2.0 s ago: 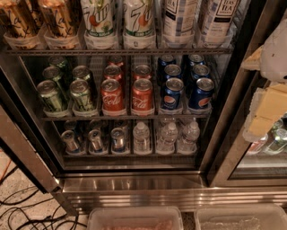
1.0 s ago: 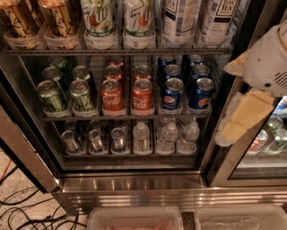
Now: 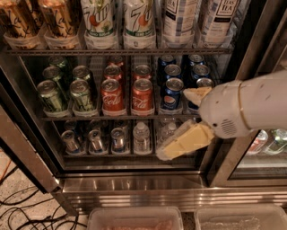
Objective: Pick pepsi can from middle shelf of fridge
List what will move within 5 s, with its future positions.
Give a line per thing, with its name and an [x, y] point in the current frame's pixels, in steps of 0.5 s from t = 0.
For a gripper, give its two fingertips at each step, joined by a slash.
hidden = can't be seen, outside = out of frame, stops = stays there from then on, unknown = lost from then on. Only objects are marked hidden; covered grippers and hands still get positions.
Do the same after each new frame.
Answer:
robot gripper with yellow fingers: [160, 155]/[184, 92] [147, 153]/[180, 96] [137, 148]/[176, 94] [138, 146]/[179, 94] [142, 141]/[189, 95] [149, 141]/[201, 99] [155, 143]/[207, 104] [155, 147]/[206, 110] [152, 147]/[205, 113] [148, 148]/[201, 118] [146, 150]/[198, 122]

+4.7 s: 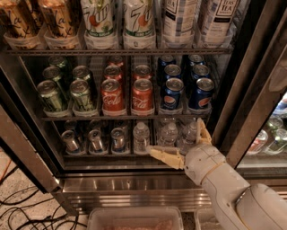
robot gripper with yellow fingers: [148, 149]/[199, 119] [146, 151]/[197, 123] [146, 151]/[197, 124] [150, 148]/[203, 121] [155, 142]/[201, 119] [162, 135]/[195, 119] [168, 128]/[189, 119] [162, 132]/[193, 117] [156, 133]/[197, 113] [154, 130]/[195, 109] [153, 125]/[193, 104]

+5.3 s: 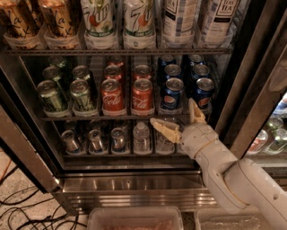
blue Pepsi can: [172, 95] [172, 95] [172, 95] [171, 95] [171, 93] [172, 91] [176, 81] [178, 83] [175, 100] [168, 113] [162, 117]
blue Pepsi can: [170, 81] [170, 81] [170, 81] [170, 81] [170, 81] [170, 81] [170, 81] [170, 83] hidden [172, 94] [172, 94]
robot gripper with yellow fingers: [152, 120]/[191, 100] [152, 110]/[187, 93] [153, 103]/[186, 87] [158, 99]/[185, 89] [159, 97]/[185, 88] [160, 95]/[185, 86] [164, 85]/[191, 76] [164, 88]/[193, 76] [161, 106]/[189, 93] [155, 121]/[181, 103] [150, 128]/[174, 106]

